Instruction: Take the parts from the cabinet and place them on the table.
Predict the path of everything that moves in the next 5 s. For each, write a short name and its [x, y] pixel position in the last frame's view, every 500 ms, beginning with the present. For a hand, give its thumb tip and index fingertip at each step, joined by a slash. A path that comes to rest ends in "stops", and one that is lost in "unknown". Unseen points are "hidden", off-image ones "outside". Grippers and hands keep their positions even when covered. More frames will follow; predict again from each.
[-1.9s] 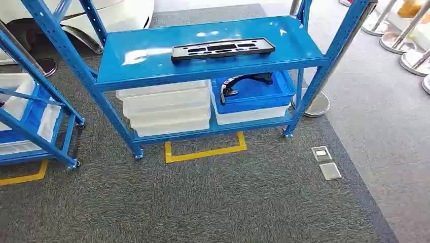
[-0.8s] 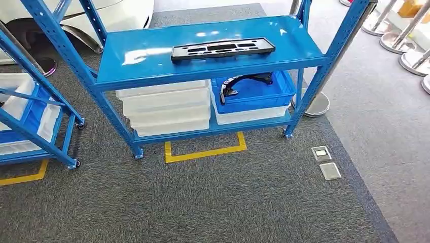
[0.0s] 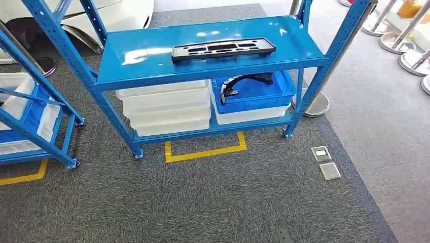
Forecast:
black license plate holder: [223, 49] [224, 49] [225, 49] [226, 49] [227, 49] [227, 49] [230, 50] [214, 53] [205, 59] [210, 68] [208, 75]
right robot hand: outside outside [309, 168]/[318, 161] [297, 127]/[309, 113] [267, 106]/[277, 84] [249, 106]/[257, 78] [246, 108]/[254, 79] [245, 110]/[252, 81] [246, 112]/[253, 83] [249, 112]/[257, 84] [232, 111]/[236, 80]

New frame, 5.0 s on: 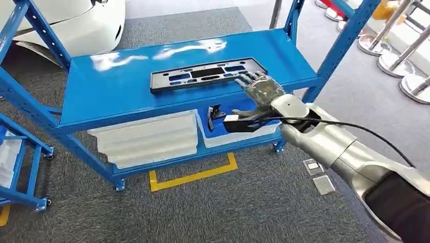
black license plate holder: [208, 75] [220, 77] [223, 78] [226, 79] [226, 86] [224, 97] [222, 107] [228, 113] [232, 115] stops
right robot hand: [232, 111]/[236, 80] [215, 107]/[214, 74] [217, 107]/[217, 74] [219, 106]/[220, 75] [220, 106]/[222, 77] [220, 108]/[222, 79] [220, 109]/[222, 81] [221, 112]/[224, 86] [228, 115]/[232, 91] [239, 121]/[245, 97] [250, 132]/[257, 107]

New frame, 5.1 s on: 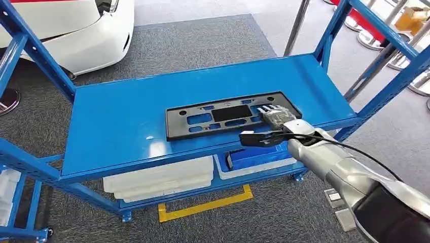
black license plate holder: [232, 115] [236, 120] [238, 122] [209, 99] [209, 67] [269, 64] [288, 69] [291, 76] [291, 80] [288, 82] [286, 84]
right robot hand: [252, 133]/[258, 109] [255, 137]/[264, 117] [256, 138]/[265, 120] [241, 127]/[246, 112] [229, 117]/[242, 98] [235, 123]/[248, 121] [234, 127]/[247, 128] [230, 129]/[243, 129] [227, 131]/[239, 131] [224, 134]/[237, 134] [222, 136]/[234, 136]

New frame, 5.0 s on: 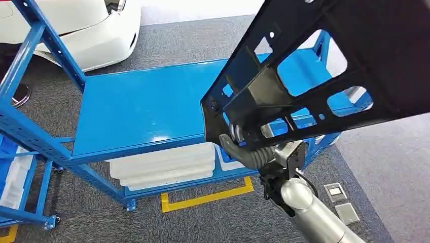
black license plate holder: [286, 84] [289, 86] [288, 82] [288, 84] [279, 84] [274, 85] [274, 86] [275, 86] [261, 83] [259, 86] [262, 83]
right robot hand: [222, 136]/[234, 136] [228, 137]/[239, 138] [224, 136]/[236, 137] [225, 138]/[236, 138] [220, 139]/[232, 140] [216, 140]/[229, 141] [215, 142]/[228, 142] [216, 143]/[228, 144] [205, 142]/[217, 142] stops

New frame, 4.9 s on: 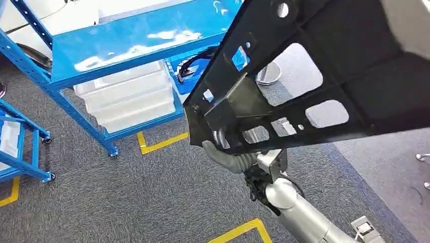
black license plate holder: [261, 82] [265, 89] [268, 94] [271, 95] [279, 94] [265, 89] [277, 94] [273, 93] [270, 91] [270, 94] [270, 97]
right robot hand: [204, 143]/[217, 142] [208, 145]/[221, 144] [212, 146]/[225, 146] [214, 147]/[227, 147] [220, 145]/[232, 146] [206, 144]/[219, 144] [218, 146]/[230, 146] [214, 145]/[227, 145] [211, 145]/[224, 145] [211, 147]/[224, 147] [213, 148]/[225, 148]

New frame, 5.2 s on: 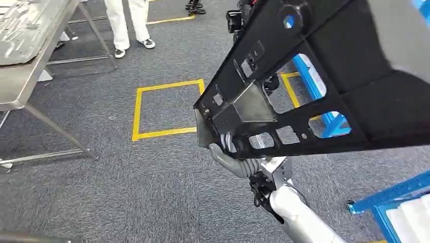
black license plate holder: [269, 93] [270, 97] [274, 99] [261, 98] [257, 105] [247, 110] [240, 113] [233, 114] [223, 118] [215, 120] [215, 122]
right robot hand: [212, 146]/[224, 146] [213, 147]/[225, 147] [216, 148]/[229, 148] [207, 150]/[220, 148] [210, 151]/[223, 149] [200, 157]/[213, 153] [188, 164]/[202, 159] [182, 169]/[196, 163] [174, 174]/[189, 167] [164, 181]/[180, 172] [166, 183]/[181, 174]

